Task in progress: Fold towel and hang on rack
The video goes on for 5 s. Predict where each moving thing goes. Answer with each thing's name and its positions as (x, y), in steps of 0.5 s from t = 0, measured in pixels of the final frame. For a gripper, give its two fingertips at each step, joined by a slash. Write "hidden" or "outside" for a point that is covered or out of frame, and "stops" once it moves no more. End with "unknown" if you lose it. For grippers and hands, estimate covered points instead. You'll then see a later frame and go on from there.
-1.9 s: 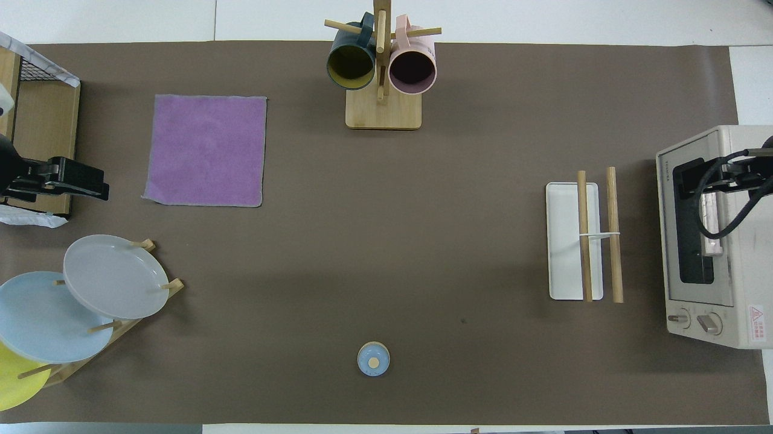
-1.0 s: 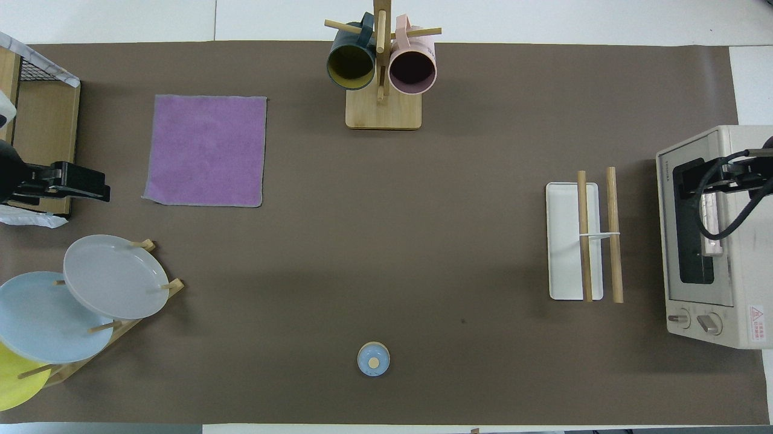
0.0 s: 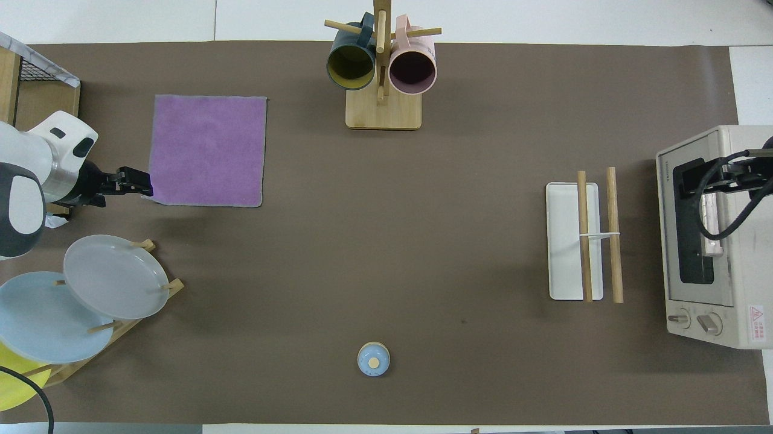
purple and grey towel: (208, 151) (208, 151) (208, 151) (208, 151) (208, 151) (208, 151) (208, 151) (209, 150) (211, 150) (221, 152) (246, 157)
robot's left gripper: (147, 189)/(103, 200) (164, 183)/(123, 195) (177, 179)/(139, 191) (177, 180)/(141, 191) (167, 182)/(138, 191) (157, 186)/(153, 188) (157, 187)/(156, 187) (160, 178)/(159, 177) (164, 177)/(163, 176) (195, 171)/(194, 170) (266, 189)/(265, 189)

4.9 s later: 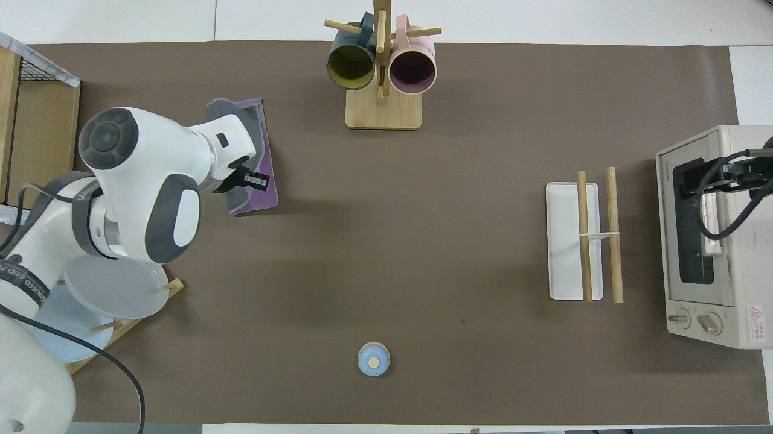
robot's left gripper: (261, 183)/(260, 182) (270, 199)/(254, 196) (251, 187)/(210, 185) (231, 175)/(194, 180) (238, 173)/(205, 182) (241, 169)/(208, 178) (241, 170)/(218, 176) (242, 173)/(226, 177) (239, 175)/(237, 176) (239, 170)/(236, 171) (238, 157)/(235, 158)
robot's right gripper: (755, 190)/(688, 190) (755, 190)/(688, 190) (755, 190)/(688, 190) (755, 190)/(688, 190) (755, 190)/(688, 190) (755, 190)/(688, 190) (755, 190)/(688, 190) (755, 190)/(688, 190) (755, 190)/(687, 190) (724, 188)/(660, 192) (681, 197)/(624, 188)

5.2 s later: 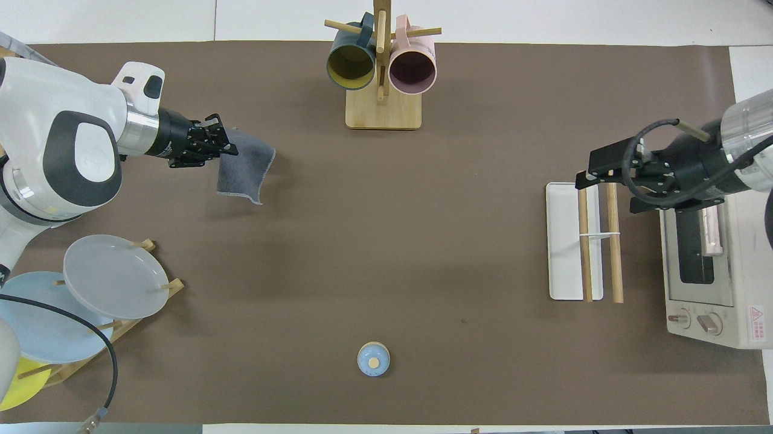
purple and grey towel: (245, 164) (245, 156) (252, 146) (253, 145) (273, 154) (288, 174) (294, 186) (294, 186) (296, 184) (340, 188) (418, 222)
robot's left gripper: (233, 150)/(230, 152) (233, 138)/(231, 141) (242, 125)/(240, 130) (245, 121)/(245, 126) (263, 128)/(265, 133) (283, 146)/(285, 151) (294, 162)/(296, 167) (294, 162)/(296, 167) (294, 163)/(296, 167) (283, 142)/(302, 191) (261, 138)/(275, 198)
robot's right gripper: (631, 203)/(579, 181) (513, 206)/(477, 161) (449, 195)/(442, 131) (388, 197)/(395, 129) (353, 202)/(359, 136) (340, 182)/(346, 116) (321, 172)/(327, 110) (318, 147)/(321, 125) (318, 138)/(318, 137) (327, 173)/(326, 172) (446, 191)/(445, 191)

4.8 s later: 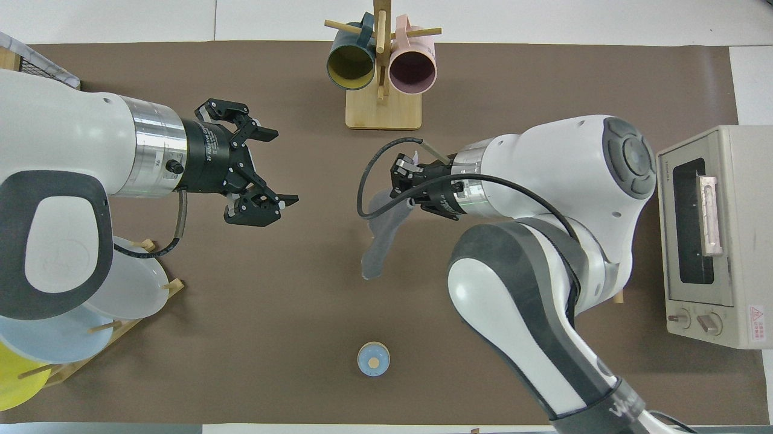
purple and grey towel: (385, 227) (473, 215) (543, 211) (582, 214) (593, 213) stops
robot's left gripper: (272, 137)/(292, 195) (232, 146)/(235, 207) (188, 152)/(170, 208) (158, 163)/(119, 202) (137, 187)/(80, 203) (119, 218)/(56, 222) (124, 214)/(63, 218) (121, 205)/(59, 209) (116, 199)/(54, 203) (110, 193)/(46, 197) (108, 193)/(44, 197)
robot's right gripper: (396, 192)/(395, 191) (508, 195)/(507, 195) (601, 201)/(600, 201) (643, 205)/(641, 205) (659, 208)/(658, 208) (664, 209)/(661, 209) (698, 205)/(646, 205) (729, 203)/(662, 205) (740, 213)/(670, 218) (734, 206)/(663, 214) (753, 205)/(684, 206)

